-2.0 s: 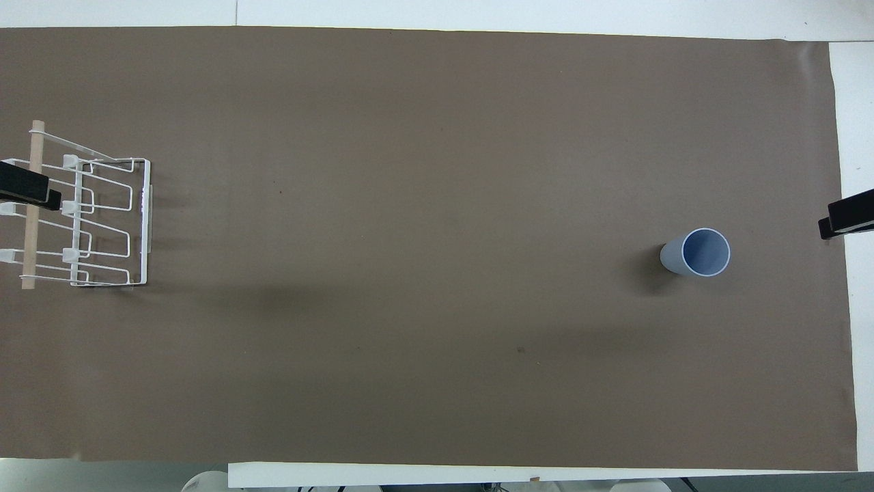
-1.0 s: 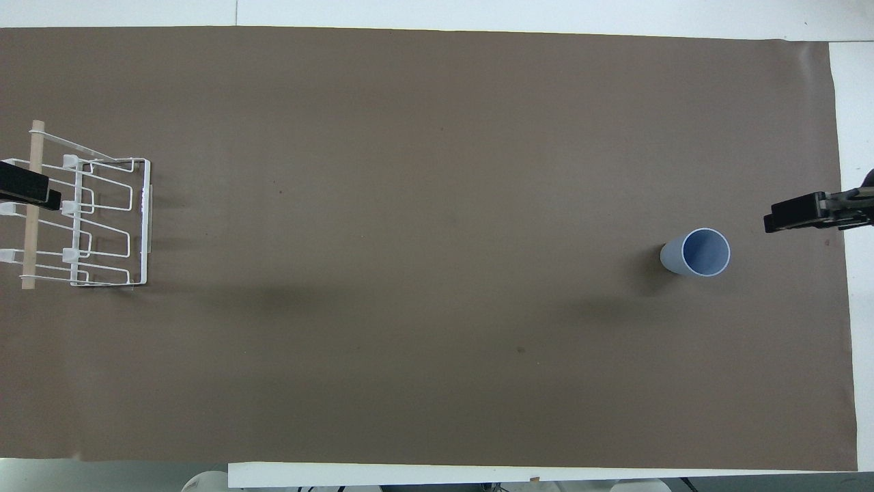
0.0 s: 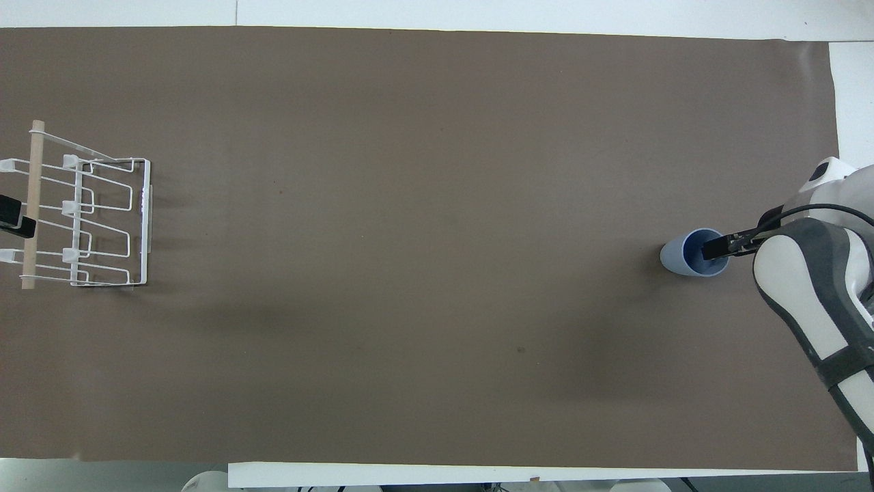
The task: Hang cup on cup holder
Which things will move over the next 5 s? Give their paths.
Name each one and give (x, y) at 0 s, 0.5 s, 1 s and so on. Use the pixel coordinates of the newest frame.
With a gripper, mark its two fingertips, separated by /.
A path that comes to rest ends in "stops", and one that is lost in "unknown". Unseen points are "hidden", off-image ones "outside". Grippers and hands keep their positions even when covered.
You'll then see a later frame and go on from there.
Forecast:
light blue cup: (696, 253) (696, 253) (665, 248) (551, 234) (404, 235) (324, 262) (323, 265) (325, 265) (328, 263) (326, 253) (258, 253)
robot's left gripper: (25, 228)/outside (68, 229)/outside (115, 227)/(40, 231) (206, 214)/(148, 267) (286, 195)/(270, 276) (306, 200)/(309, 280) (331, 231)/(326, 307) (326, 232)/(322, 306) (329, 232)/(327, 295) (335, 231)/(332, 295) (261, 224)/(253, 284)
robot's right gripper: (754, 244)/(707, 252) (725, 253)/(709, 256) (686, 246)/(684, 247) (567, 235)/(565, 235) (421, 243)/(419, 243) (346, 268)/(344, 268) (341, 273)/(339, 273) (341, 273)/(339, 272) (343, 271)/(341, 270) (363, 256)/(343, 247) (455, 183)/(431, 154)

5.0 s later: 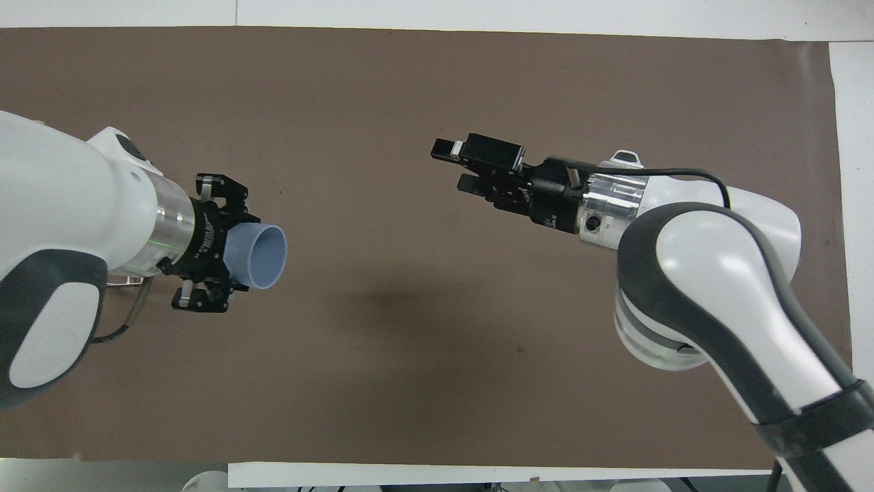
light blue cup: (251, 254) (120, 216) hidden (20, 123) (28, 139) (48, 151) (82, 160) hidden hidden (98, 169) (98, 169)
robot's left gripper: (253, 222)/(245, 282) (117, 185)/(95, 238) (54, 138)/(19, 181) (44, 114)/(19, 161) (37, 121)/(26, 172) (62, 137)/(54, 185) (75, 122)/(68, 178) (87, 130)/(78, 185) (101, 162)/(59, 207) (88, 196)/(13, 226) (43, 199)/outside
robot's right gripper: (460, 181)/(437, 151) (599, 178)/(562, 168) (756, 192)/(698, 199) outside/(814, 222) outside/(815, 224) outside/(805, 227) outside/(813, 230) outside/(824, 232) outside/(834, 236) stops

